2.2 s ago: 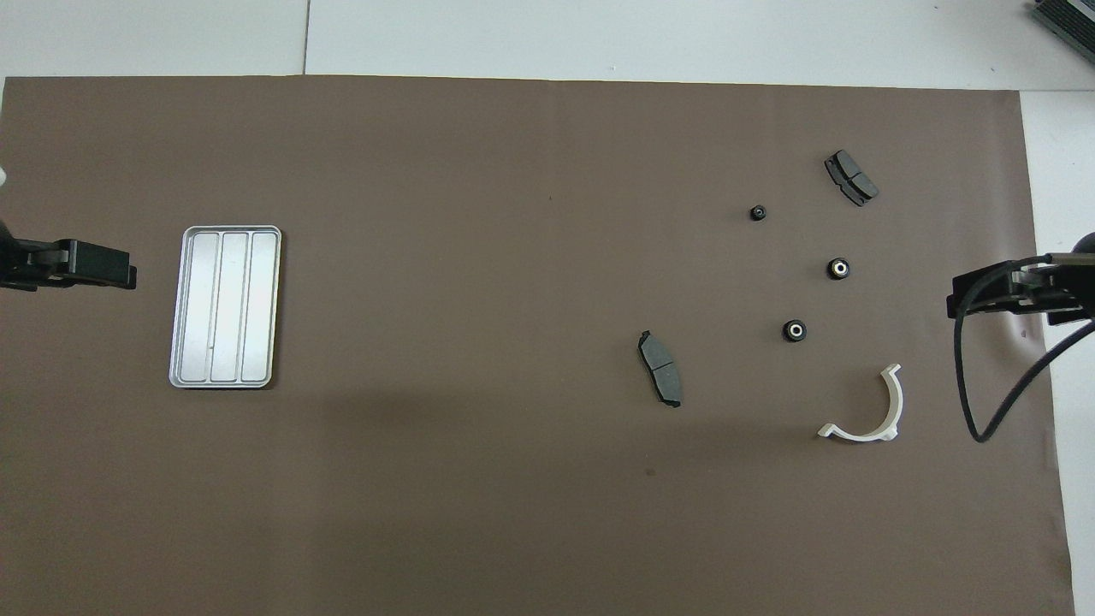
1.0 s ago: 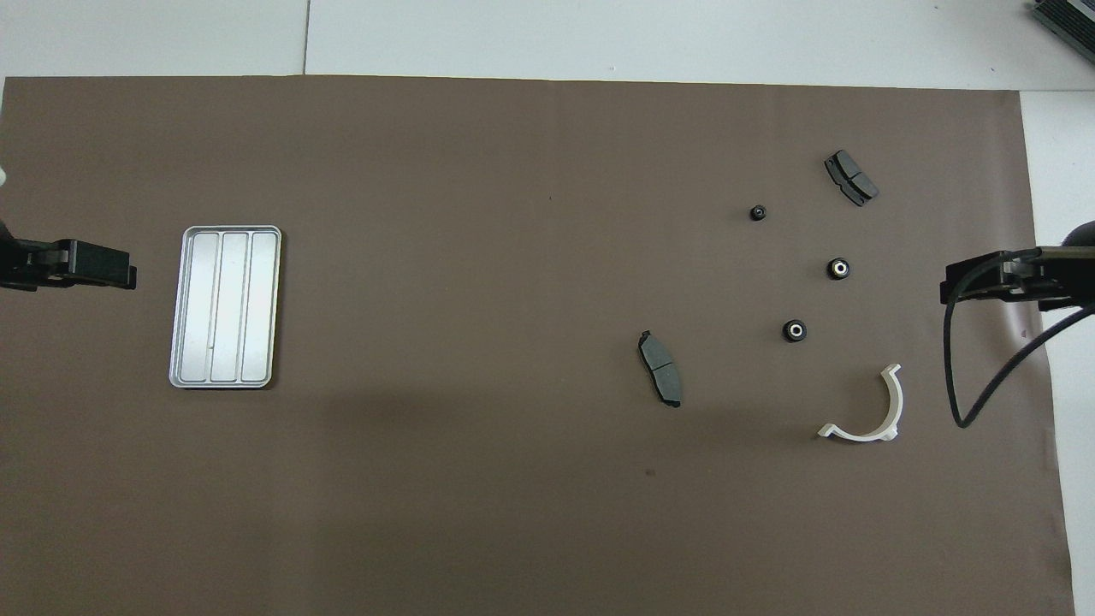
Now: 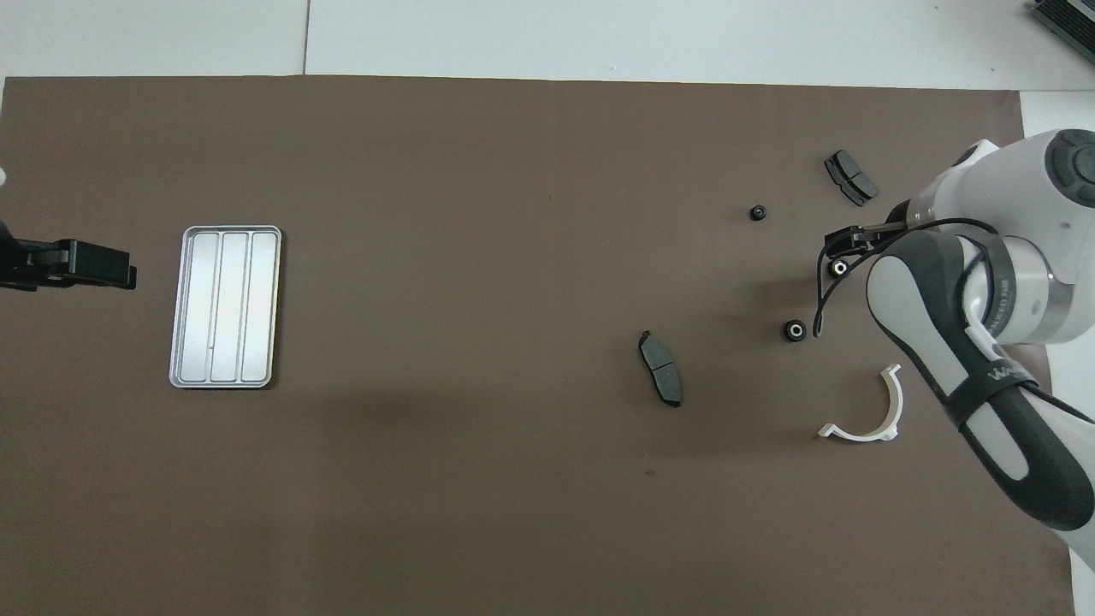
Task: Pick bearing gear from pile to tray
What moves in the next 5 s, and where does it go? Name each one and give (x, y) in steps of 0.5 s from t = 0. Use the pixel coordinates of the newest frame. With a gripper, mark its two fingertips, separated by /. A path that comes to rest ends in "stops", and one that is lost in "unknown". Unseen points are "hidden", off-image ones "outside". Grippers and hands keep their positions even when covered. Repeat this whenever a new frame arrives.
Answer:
robot's left gripper: (123, 276)/(28, 278) (123, 276)/(28, 278) (123, 276)/(28, 278) (123, 276)/(28, 278) (123, 276)/(28, 278) (123, 276)/(28, 278) (123, 276)/(28, 278) (123, 276)/(28, 278) (132, 276)/(38, 277) (138, 276)/(43, 276) (176, 268)/(83, 277)
robot's right gripper: (897, 246)/(834, 250) (879, 258)/(821, 266) (868, 268)/(818, 275) (864, 266)/(818, 271) (852, 266)/(830, 269) (856, 257)/(834, 259) (760, 255)/(735, 251) (619, 289)/(596, 281) (544, 326)/(523, 318) (538, 343)/(515, 334) (591, 319)/(534, 295)

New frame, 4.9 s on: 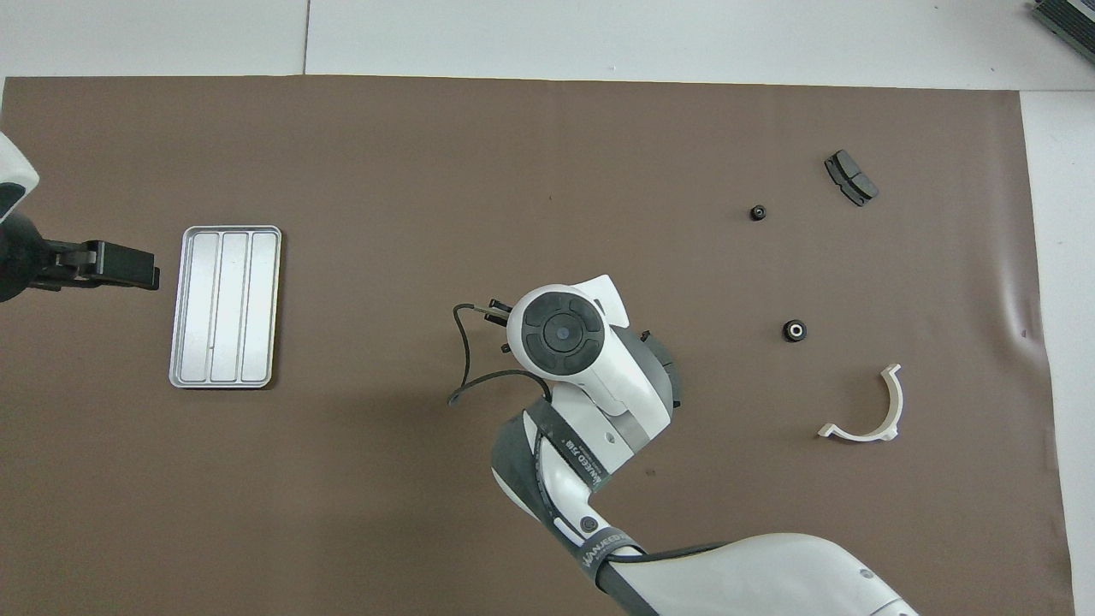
robot's left gripper: (148, 276)/(54, 278) (317, 267)/(232, 284) (476, 272)/(405, 289) (543, 297)/(482, 313) (557, 332)/(499, 343) (554, 336)/(505, 343) (544, 339)/(509, 344) (535, 341)/(513, 344) (463, 268)/(440, 274) (296, 257)/(271, 260) (207, 296)/(183, 295)
robot's right gripper: (564, 337)/(513, 317) (729, 261)/(664, 242) (835, 266)/(770, 270) (835, 300)/(779, 318) (821, 318)/(775, 334) (815, 318)/(778, 331) (814, 320)/(780, 331) (808, 322)/(788, 329) (812, 312)/(791, 317) (761, 276)/(736, 276) (623, 303)/(600, 297)

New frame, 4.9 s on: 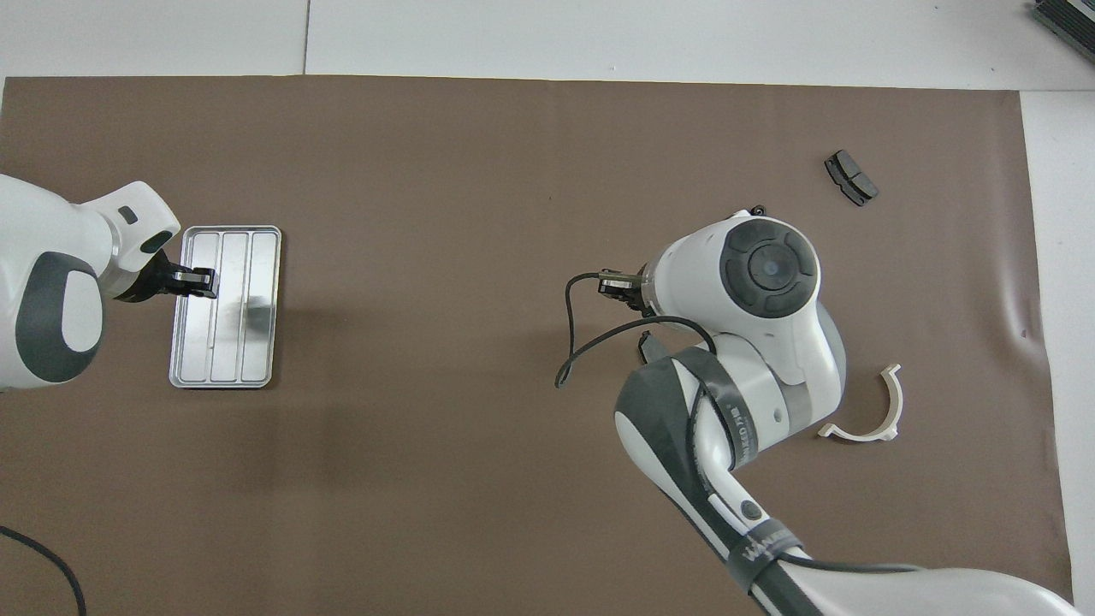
robot's left gripper: (209, 288)/(185, 286) (226, 308)/(200, 306) (243, 290)/(180, 284) (303, 269)/(239, 275) (416, 281)/(352, 295) (528, 312)/(469, 323) (544, 315)/(493, 322) (538, 319)/(498, 322) (543, 335)/(507, 336) (536, 336)/(513, 337) (515, 318)/(501, 319)
robot's right gripper: (649, 298)/(625, 293) (564, 317)/(542, 309) (525, 326)/(504, 318) (546, 319)/(508, 304) (724, 237)/(661, 223) (826, 207)/(762, 206) (796, 203)/(738, 203) (790, 206)/(739, 206) (777, 215)/(743, 215) (763, 215)/(748, 214) (778, 205)/(763, 205)

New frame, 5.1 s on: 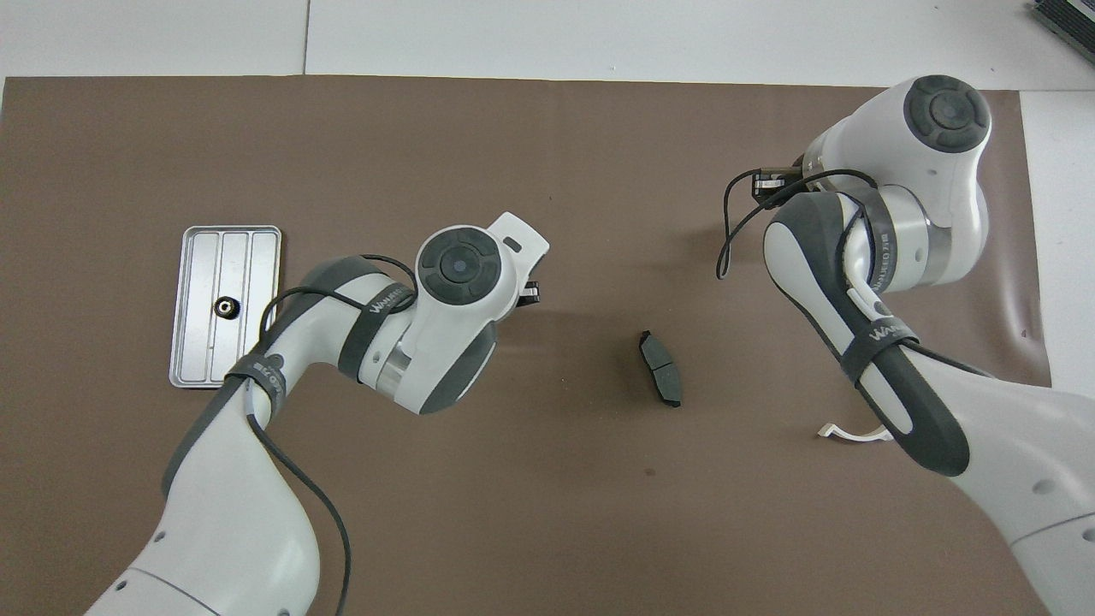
robot's left gripper: (498, 299)/(484, 301) (364, 244)/(349, 247) (235, 272)/(220, 272) (242, 316)/(228, 316) (252, 317)/(238, 315) (269, 307)/(217, 304) (375, 292)/(318, 296) (502, 298)/(455, 304) (529, 303)/(491, 307) (535, 316)/(500, 318) (538, 322)/(504, 325)
robot's right gripper: (786, 202)/(770, 201) (719, 229)/(701, 226) (595, 277)/(578, 271) (531, 314)/(516, 308) (529, 326)/(511, 319) (581, 298)/(524, 276) (746, 226)/(678, 208) (868, 219)/(787, 207) (971, 262)/(882, 258) (1020, 284)/(932, 285) (1057, 282)/(963, 281)

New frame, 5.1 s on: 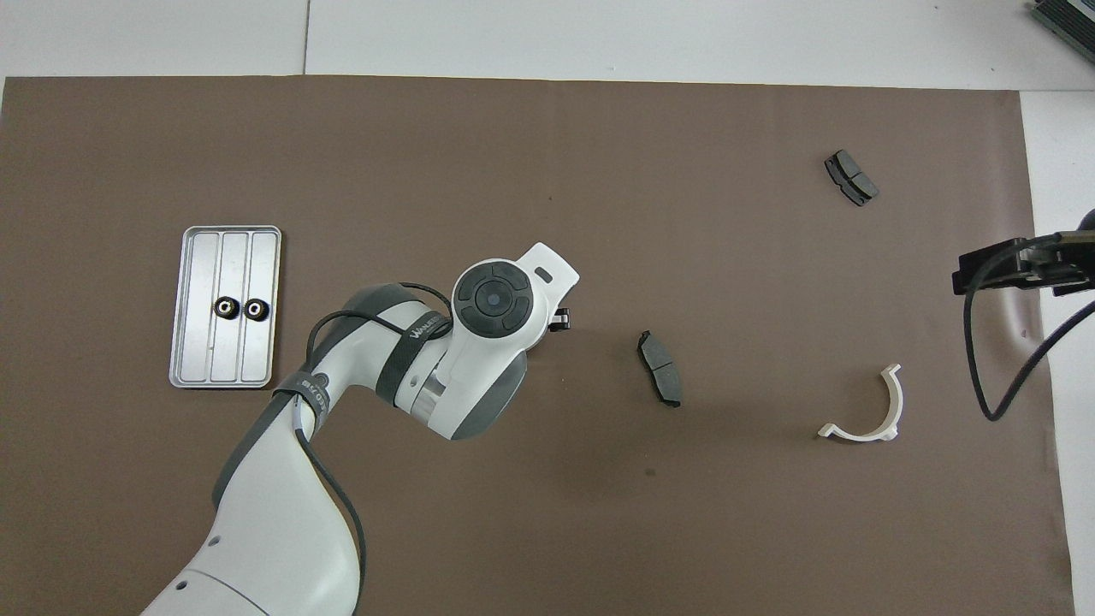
robot's left gripper: (538, 322)/(504, 325) (537, 322)/(506, 324) (531, 323)/(509, 325) (527, 323)/(512, 324) (518, 316)/(503, 318) (383, 247)/(366, 250) (273, 295)/(256, 292) (199, 340)/(185, 334) (189, 356)/(164, 343) (214, 324)/(159, 305) (193, 295)/(117, 283)

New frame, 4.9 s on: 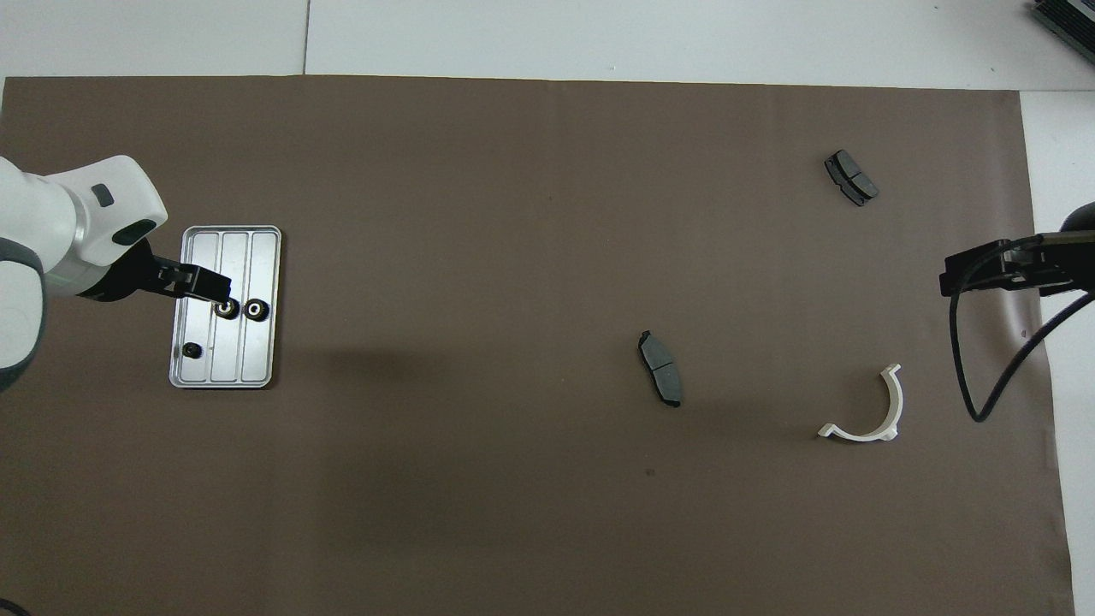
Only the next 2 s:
robot's left gripper: (219, 292)/(149, 281) (106, 313)/(9, 302) (106, 291)/(8, 288) (94, 292)/outside (96, 294)/outside

